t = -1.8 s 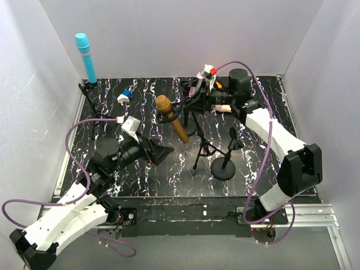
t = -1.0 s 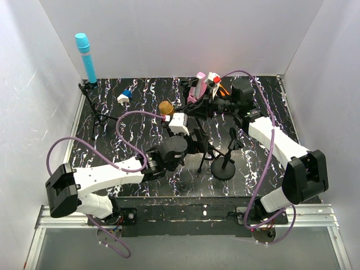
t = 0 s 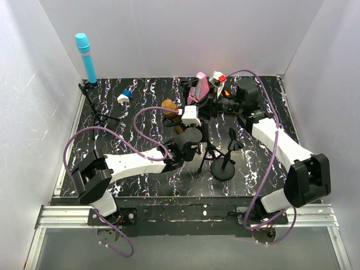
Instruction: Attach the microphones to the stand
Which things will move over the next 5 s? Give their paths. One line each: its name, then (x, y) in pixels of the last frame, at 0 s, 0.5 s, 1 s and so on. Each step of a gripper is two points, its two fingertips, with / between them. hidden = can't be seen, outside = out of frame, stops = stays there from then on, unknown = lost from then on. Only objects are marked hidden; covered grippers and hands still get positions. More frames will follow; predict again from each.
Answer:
gold microphone: (175, 119) (177, 113) (178, 107) (179, 98) (166, 95) (114, 111) (99, 117) (89, 115) (82, 116) stops
black tripod stand with shock mount: (198, 132) (198, 129) (199, 124) (195, 117) (179, 116) (131, 126) (114, 127) (106, 125) (101, 123) stops
robot's left gripper: (203, 123)/(206, 123) (205, 122)/(207, 122) (207, 117)/(209, 117) (216, 107)/(218, 108) (195, 103)/(196, 104) (140, 116)/(142, 117) (116, 114)/(118, 114) (109, 113)/(111, 113) (106, 115)/(112, 116) (97, 121)/(116, 120) (100, 126)/(120, 123)
robot's right gripper: (189, 112)/(191, 108) (193, 112)/(194, 106) (205, 115)/(208, 100) (225, 122)/(228, 106) (233, 126)/(238, 110) (233, 133)/(237, 120) (232, 138)/(236, 125) (233, 140)/(237, 128) stops

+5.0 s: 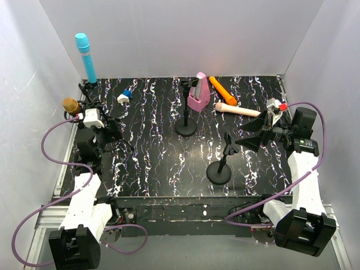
black round-base microphone stand: (222, 162) (222, 162) (222, 162) (222, 162) (222, 162) (222, 162) (221, 162) (214, 158) (199, 149) (189, 143) (189, 143)
robot's left gripper: (100, 126)/(120, 124) (116, 135)/(133, 131) (141, 145)/(153, 143) (170, 157)/(180, 165) (206, 155)/(210, 174) (224, 150)/(228, 167) (229, 156)/(231, 161) (221, 150)/(222, 152) (198, 132)/(200, 133) (186, 133)/(194, 136) (167, 135)/(187, 139)
robot's right gripper: (235, 140)/(238, 127) (239, 131)/(244, 118) (245, 123)/(256, 117) (248, 118)/(258, 115) (240, 130)/(248, 127) (239, 131)/(245, 128) (240, 131)/(246, 127) (240, 131)/(246, 127) (240, 132)/(246, 128) (240, 133)/(246, 129) (244, 129)/(252, 121)

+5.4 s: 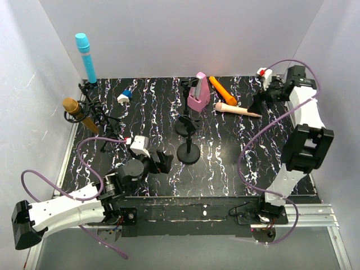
peach microphone: (237, 110) (237, 110) (237, 114) (237, 122) (235, 126) (231, 116) (230, 118) (228, 121) (205, 120) (175, 125) (157, 139)
robot's left gripper: (154, 152)/(173, 155) (152, 159)/(171, 163) (153, 160)/(172, 164) (156, 158)/(175, 163) (165, 148)/(181, 153) (199, 125)/(213, 129) (223, 115)/(238, 118) (226, 111)/(238, 114) (224, 114)/(230, 117) (158, 112)/(165, 117) (161, 129)/(168, 134)
robot's right gripper: (247, 110)/(255, 100) (240, 116)/(247, 106) (240, 120)/(245, 112) (242, 122)/(244, 118) (239, 135)/(241, 132) (230, 129)/(232, 125) (229, 134)/(229, 130) (226, 137)/(226, 133) (223, 146)/(224, 131) (217, 142)/(217, 121) (198, 133)/(198, 114)

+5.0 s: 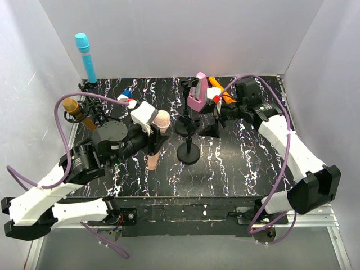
peach microphone: (157, 139) (155, 139) (163, 134) (170, 112) (181, 109) (180, 111) (180, 114) (182, 116) (185, 116) (187, 117) (189, 119)
black round-base microphone stand: (188, 143) (188, 143) (188, 143) (188, 145) (188, 147) (189, 148) (189, 149) stops
robot's left gripper: (161, 129)/(168, 134) (158, 130)/(165, 135) (167, 125)/(174, 131) (172, 103)/(179, 109) (188, 102)/(193, 108) (188, 103)/(193, 108) (188, 106)/(193, 112) (186, 108)/(191, 114) (191, 109)/(195, 115) (196, 111)/(200, 117) (197, 111)/(201, 118)
robot's right gripper: (198, 133)/(198, 114) (191, 134)/(192, 116) (190, 128)/(190, 124) (191, 133)/(191, 125) (191, 134)/(191, 126) (191, 137)/(191, 126) (191, 138)/(191, 127) (190, 138)/(190, 125) (191, 135)/(190, 129) (192, 136)/(192, 129) (193, 137)/(193, 127)

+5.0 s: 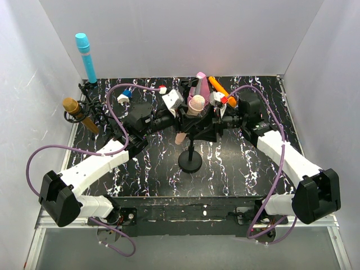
peach microphone: (189, 119) (189, 120) (190, 122) (190, 122) (190, 122) (190, 122) (189, 122) (199, 114) (242, 87) (267, 69) (281, 69)
black round-base microphone stand: (191, 151) (191, 151) (191, 151) (191, 151) (191, 151) (191, 151) (192, 152) (205, 149) (238, 128) (260, 111) (271, 108)
robot's left gripper: (198, 112)/(201, 118) (198, 112)/(202, 119) (191, 108)/(204, 124) (159, 122)/(174, 137) (165, 131)/(174, 139) (174, 129)/(177, 131) (152, 130)/(164, 137) (154, 132)/(167, 139) (155, 132)/(167, 139) (157, 132)/(170, 140) (160, 132)/(173, 140)
robot's right gripper: (193, 137)/(193, 127) (202, 139)/(200, 123) (207, 140)/(206, 123) (209, 151)/(208, 134) (203, 147)/(202, 132) (198, 147)/(197, 131) (189, 147)/(188, 134) (189, 142)/(189, 138) (237, 111)/(239, 108) (262, 92)/(266, 90) (274, 89)/(278, 88)

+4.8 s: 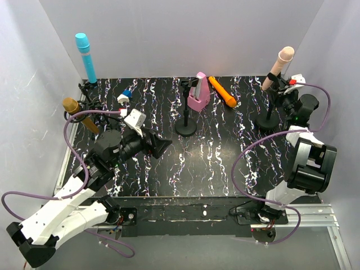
peach microphone: (278, 67) (287, 72) (292, 74) stops
black round-base microphone stand: (186, 113) (186, 113) (186, 113) (186, 113) (186, 113) (186, 113) (187, 114) (172, 136) (164, 151) stops
robot's left gripper: (159, 132)/(172, 140) (161, 131)/(173, 140) (159, 132)/(172, 142) (155, 135)/(172, 145) (173, 124)/(189, 135) (179, 106)/(193, 114) (191, 101)/(192, 102) (181, 122)/(182, 124) (166, 136)/(170, 140) (152, 133)/(168, 144) (145, 136)/(161, 148)
robot's right gripper: (271, 89)/(275, 88) (272, 93)/(284, 91) (277, 100)/(294, 96) (269, 122)/(285, 118) (254, 139)/(266, 134) (245, 144)/(254, 138) (245, 145)/(253, 138) (234, 151)/(241, 141) (220, 115)/(228, 108) (222, 100)/(235, 96) (223, 102)/(235, 98)

